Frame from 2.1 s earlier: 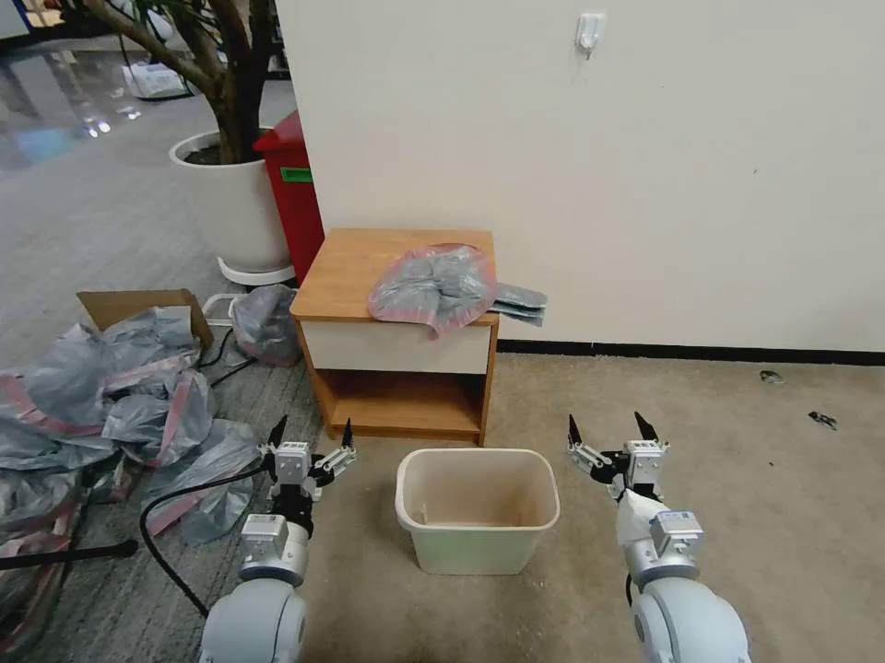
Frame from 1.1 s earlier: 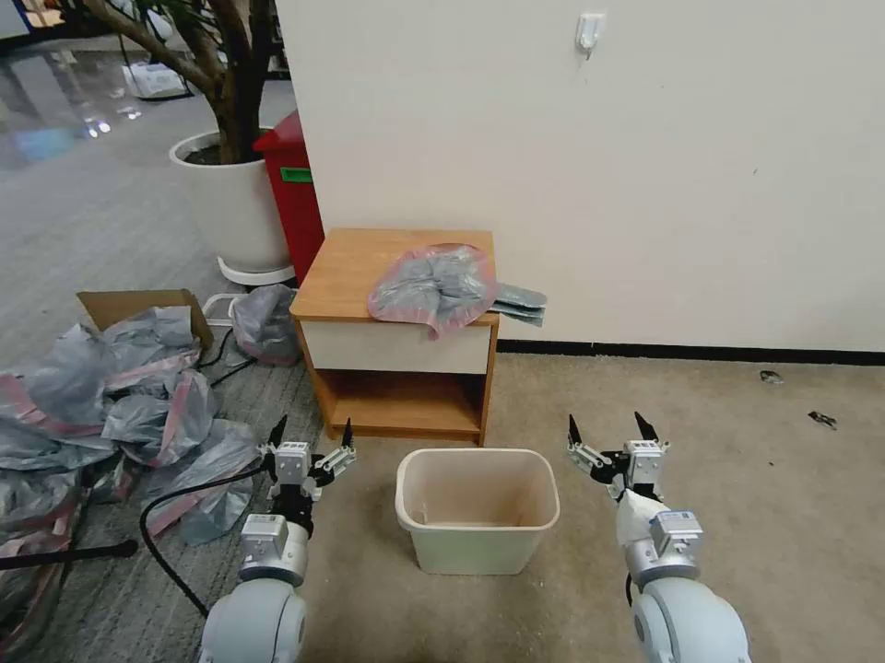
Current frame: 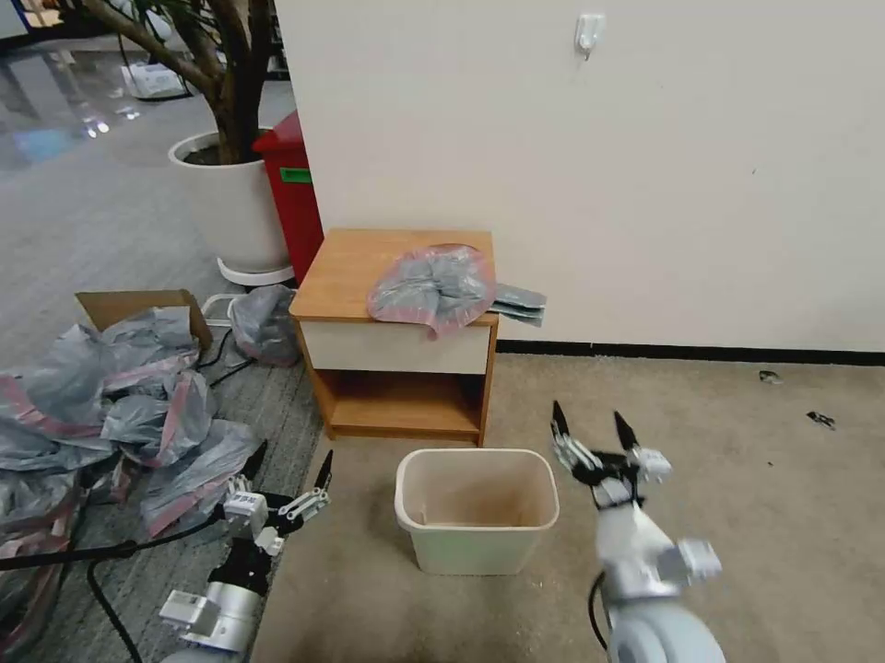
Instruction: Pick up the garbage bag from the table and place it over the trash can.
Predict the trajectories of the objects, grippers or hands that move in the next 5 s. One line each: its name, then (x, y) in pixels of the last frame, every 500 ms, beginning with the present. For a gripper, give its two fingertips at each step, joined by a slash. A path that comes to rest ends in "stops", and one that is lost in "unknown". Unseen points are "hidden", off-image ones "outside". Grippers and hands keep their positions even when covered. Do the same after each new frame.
gray garbage bag with pink trim: (445, 290) (445, 290) (445, 290) (445, 290) (445, 290) (445, 290) (445, 290) (444, 290) (438, 297) (412, 385) (404, 468)
robot's left gripper: (268, 450)/(332, 457) (271, 454)/(335, 466) (252, 458)/(320, 468) (243, 462)/(312, 470) (248, 466)/(316, 473) (244, 466)/(313, 474) (245, 471)/(313, 478) (247, 472)/(314, 478) stops
robot's right gripper: (630, 426)/(565, 419) (549, 356)/(528, 322) (533, 327)/(517, 290) (530, 320)/(513, 284) (527, 327)/(509, 293) (522, 319)/(503, 286) (521, 304)/(506, 278) (519, 293)/(514, 284) (513, 293)/(512, 292) (489, 351)/(489, 351) (486, 463)/(486, 462)

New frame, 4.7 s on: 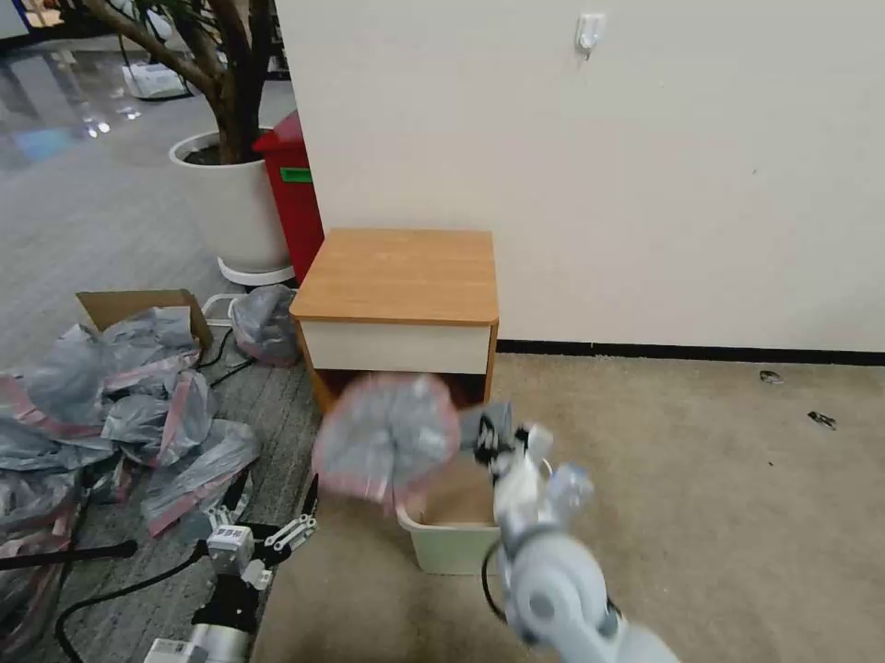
gray garbage bag with pink trim: (400, 438) (407, 488) (406, 488) (406, 485) (407, 483) (408, 484) (411, 487) (417, 488) stops
robot's left gripper: (250, 472)/(317, 478) (250, 474)/(317, 479) (253, 466)/(321, 473) (233, 424)/(311, 438) (319, 421)/(382, 432) (355, 456)/(409, 462) (352, 464)/(404, 469) (368, 467)/(418, 472) (370, 470)/(421, 471) (348, 471)/(400, 474) (366, 471)/(417, 477)
robot's right gripper: (483, 415)/(483, 415) (486, 472)/(486, 471) (515, 477)/(497, 471) (582, 454)/(532, 431) (588, 448)/(534, 421) (587, 460)/(532, 434) (603, 468)/(546, 440) (613, 468)/(557, 439) (612, 470)/(555, 442) (596, 472)/(540, 445) (614, 471)/(556, 442)

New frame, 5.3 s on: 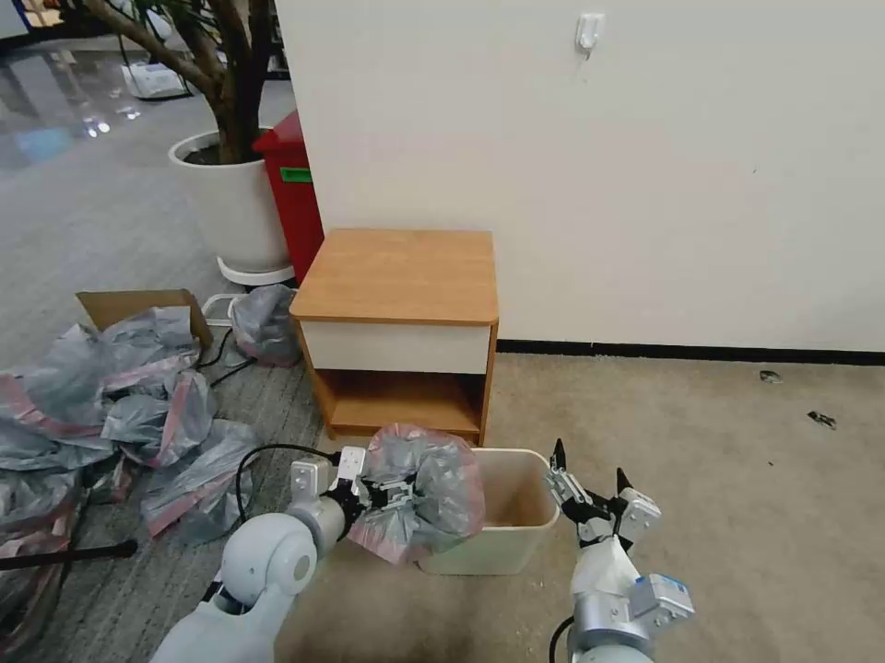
gray garbage bag with pink trim: (420, 492) (429, 493) (414, 493) (397, 486) (389, 475) (388, 474) (386, 472) (382, 471) (379, 470) (400, 485) (425, 474)
cream plastic trash can: (477, 510) (476, 511) (459, 513) (442, 499) (439, 491) (441, 491) (442, 492) (438, 492) (427, 496) (423, 506) (436, 503)
robot's left gripper: (367, 472)/(417, 477) (398, 480)/(424, 483) (402, 483)/(405, 483) (373, 465)/(375, 466) (367, 447)/(370, 448) (373, 449)/(375, 450) (369, 447)/(372, 448) (366, 446)/(368, 447) (359, 450)/(361, 451) (361, 456)/(364, 457) (365, 450)/(367, 450)
robot's right gripper: (618, 471)/(560, 442) (618, 473)/(560, 444) (615, 474)/(557, 445) (518, 450)/(458, 456) (457, 496)/(402, 501) (434, 491)/(384, 487) (414, 482)/(383, 481) (406, 476)/(401, 476) (411, 465)/(411, 465) (448, 426)/(448, 426) (503, 419)/(502, 419)

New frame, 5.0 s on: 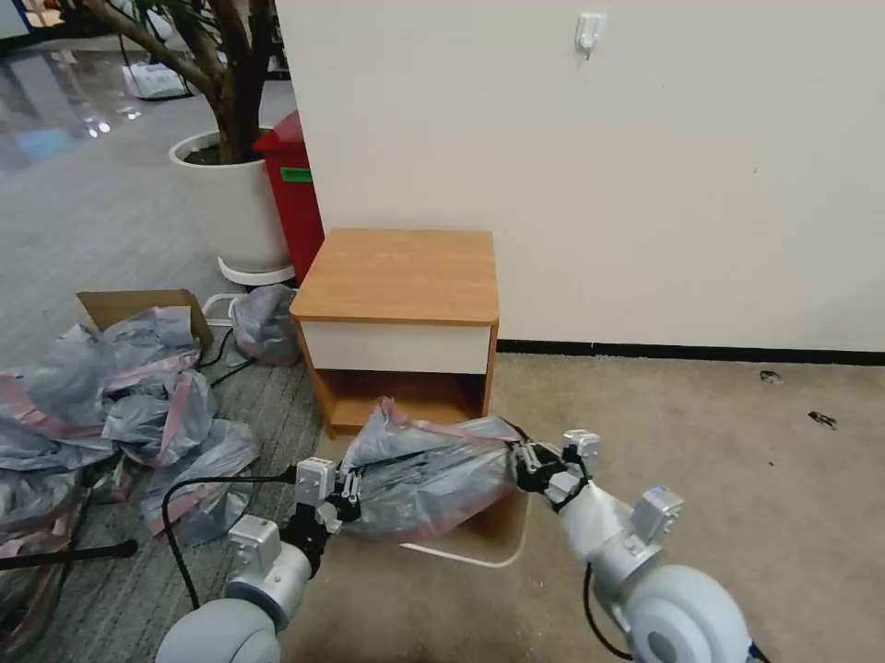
gray garbage bag with pink trim: (425, 474) (430, 460) (420, 449) (409, 444) (415, 444) (427, 446) (433, 451) (436, 453) (434, 452) (430, 452) (418, 449)
cream plastic trash can: (436, 503) (436, 490) (425, 473) (410, 457) (419, 457) (430, 461) (436, 467) (438, 469) (436, 466) (431, 461) (416, 445)
robot's left gripper: (365, 450)/(367, 450) (360, 441)/(363, 441) (352, 433)/(355, 433) (339, 437)/(342, 437) (349, 436)/(351, 436) (359, 434)/(362, 434) (363, 441)/(366, 441) (366, 441)/(368, 441) (364, 442)/(366, 442) (357, 439)/(359, 439) (339, 429)/(341, 429)
robot's right gripper: (503, 419)/(502, 419) (536, 421)/(520, 425) (567, 431)/(522, 442) (592, 416)/(536, 411) (491, 473)/(439, 468) (487, 483)/(435, 478) (476, 475)/(425, 471) (458, 466)/(425, 463) (440, 462)/(436, 462) (438, 467)/(437, 467) (444, 487)/(444, 487)

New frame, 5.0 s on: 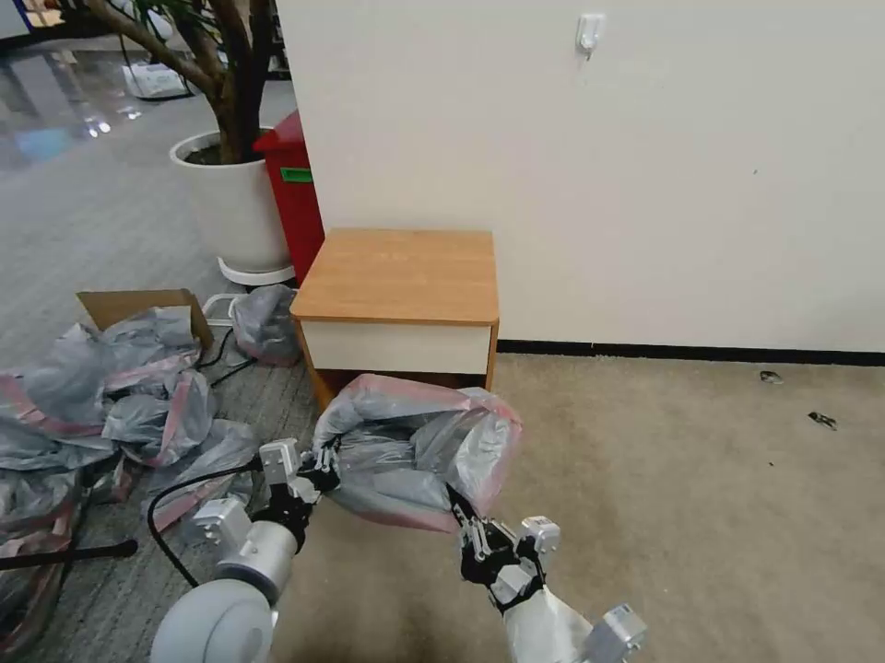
gray garbage bag with pink trim: (418, 449) (420, 451) (423, 453) (415, 459) (402, 460) (411, 471) (412, 476) (413, 478) (425, 475) (437, 470) (447, 471)
cream plastic trash can: (416, 445) (418, 443) (419, 441) (412, 442) (401, 442) (411, 452) (412, 456) (413, 459) (426, 463) (438, 465) (448, 470)
robot's left gripper: (339, 429)/(341, 429) (338, 424)/(341, 423) (342, 428)/(344, 428) (336, 429)/(338, 428) (326, 432)/(328, 431) (336, 437)/(339, 437) (337, 443)/(340, 442) (338, 443)/(340, 442) (347, 453)/(350, 453) (360, 452)/(362, 451) (374, 450)/(376, 449)
robot's right gripper: (444, 487)/(444, 487) (458, 506)/(458, 506) (479, 501)/(478, 502) (507, 502)/(483, 511) (552, 479)/(494, 508) (534, 446)/(481, 461) (514, 446)/(493, 451) (504, 450)/(503, 450) (518, 432)/(518, 432) (525, 427)/(525, 427) (531, 435)/(531, 435)

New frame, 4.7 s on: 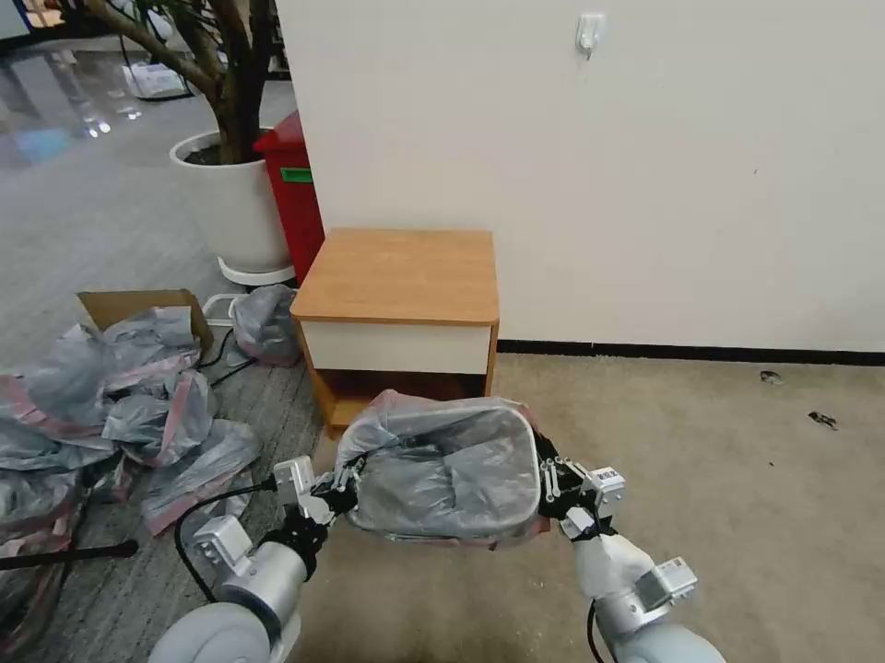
gray garbage bag with pink trim: (441, 470) (451, 472) (456, 476) (459, 477) (452, 470) (440, 455) (431, 448) (420, 467) (431, 488) (448, 507) (475, 524)
cream plastic trash can: (442, 465) (452, 472) (457, 475) (460, 476) (453, 469) (441, 453) (431, 446) (421, 466) (431, 487) (448, 507) (475, 526)
robot's left gripper: (365, 449)/(368, 449) (380, 449)/(382, 448) (386, 446)/(389, 444) (385, 442)/(388, 441) (379, 438)/(382, 436) (365, 434)/(368, 432) (357, 436)/(359, 435) (349, 455)/(351, 454) (349, 453)/(351, 454) (377, 454)/(379, 454) (405, 468)/(407, 469)
robot's right gripper: (528, 429)/(528, 429) (531, 441)/(531, 441) (535, 451)/(534, 452) (538, 459)/(538, 459) (541, 462)/(540, 462) (567, 467)/(535, 475) (611, 458)/(549, 468) (650, 401)/(578, 409) (532, 392)/(501, 415) (489, 476)/(488, 476) (477, 505)/(476, 505)

